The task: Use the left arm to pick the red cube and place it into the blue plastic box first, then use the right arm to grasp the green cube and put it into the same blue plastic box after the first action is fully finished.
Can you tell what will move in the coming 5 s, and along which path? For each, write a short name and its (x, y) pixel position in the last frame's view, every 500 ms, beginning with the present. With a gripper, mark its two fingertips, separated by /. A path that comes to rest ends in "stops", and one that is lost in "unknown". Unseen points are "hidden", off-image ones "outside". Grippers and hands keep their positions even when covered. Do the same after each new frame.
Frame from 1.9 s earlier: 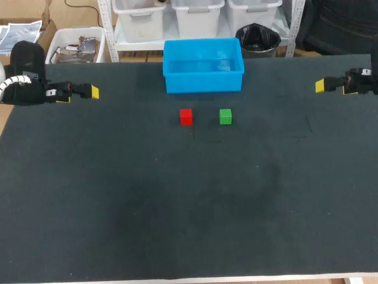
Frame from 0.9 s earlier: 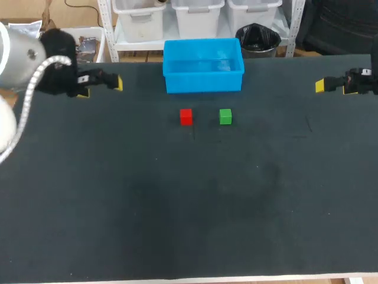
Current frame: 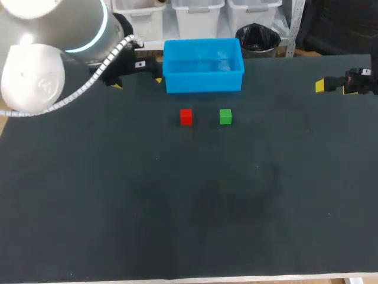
left gripper: (159, 82)/(122, 88) (161, 83)/(121, 88) (178, 76)/(140, 80) (189, 75)/(152, 80) (194, 76)/(156, 81) (194, 80)/(157, 85) (196, 92)/(160, 96) (199, 107)/(164, 108) (200, 117)/(166, 118) (198, 121)/(169, 123) (195, 123)/(175, 124)

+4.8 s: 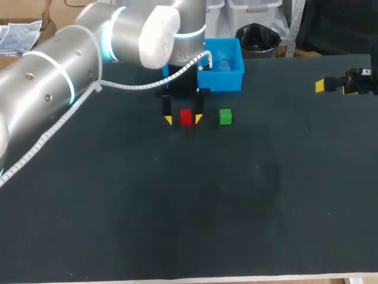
red cube: (186, 117) (185, 115) (182, 90) (177, 63) (178, 50) (181, 43) (185, 35) (183, 41) (184, 52) (183, 61) (182, 70)
left gripper: (196, 124)/(172, 125) (193, 122)/(179, 123) (191, 97)/(176, 99) (187, 70)/(172, 73) (189, 56)/(174, 60) (192, 47)/(178, 53) (195, 38)/(182, 45) (193, 44)/(181, 51) (193, 48)/(178, 56) (191, 43)/(168, 53) (187, 35)/(156, 47)

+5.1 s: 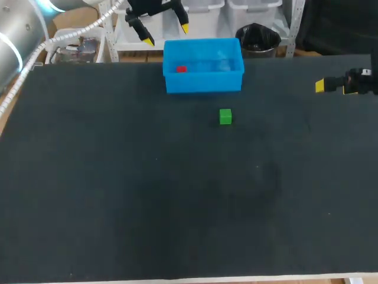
left gripper: (187, 34)/(154, 46) (186, 31)/(152, 42) (180, 35)/(149, 38) (166, 49)/(144, 36) (160, 57)/(141, 38) (151, 59)/(136, 34) (141, 68)/(133, 38) (134, 81)/(130, 52) stops
right gripper: (316, 88)/(344, 92) (316, 88)/(344, 92) (316, 88)/(344, 92) (316, 88)/(344, 92) (316, 88)/(344, 92) (316, 88)/(344, 92) (316, 88)/(344, 92) (316, 88)/(343, 92) (313, 88)/(341, 92) (303, 87)/(332, 90) (265, 79)/(297, 79)

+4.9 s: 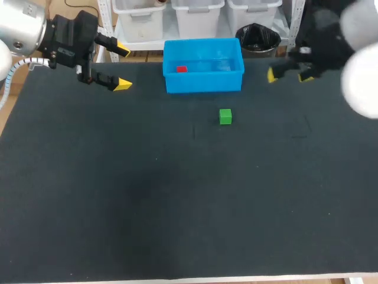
right gripper: (269, 79)/(300, 80) (250, 75)/(284, 72) (245, 81)/(280, 75) (236, 81)/(272, 74) (222, 77)/(260, 72) (216, 79)/(253, 75) (215, 86)/(252, 81) (215, 92)/(251, 87) (212, 100)/(247, 95) (210, 103)/(246, 98) (210, 104)/(245, 100)

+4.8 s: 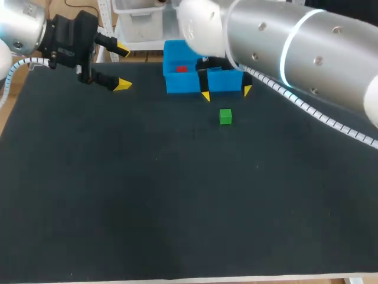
right gripper: (210, 101)/(245, 96) (210, 109)/(245, 105) (211, 115)/(246, 112) (212, 118)/(246, 114) (212, 120)/(245, 116) (211, 124)/(245, 119) (211, 124)/(243, 120) (218, 121)/(235, 119) (222, 103)/(236, 102) (226, 79)/(239, 78) (226, 58)/(240, 57)

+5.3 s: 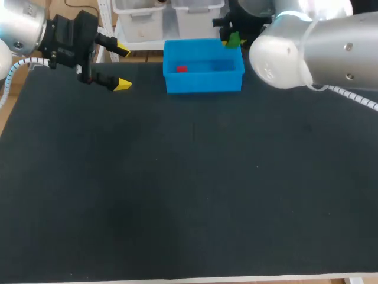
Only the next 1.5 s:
green cube: (233, 40) (234, 27) (230, 23) (226, 25)
right gripper: (226, 46)/(240, 44) (226, 32)/(241, 32) (221, 27)/(237, 28) (218, 29)/(233, 31)

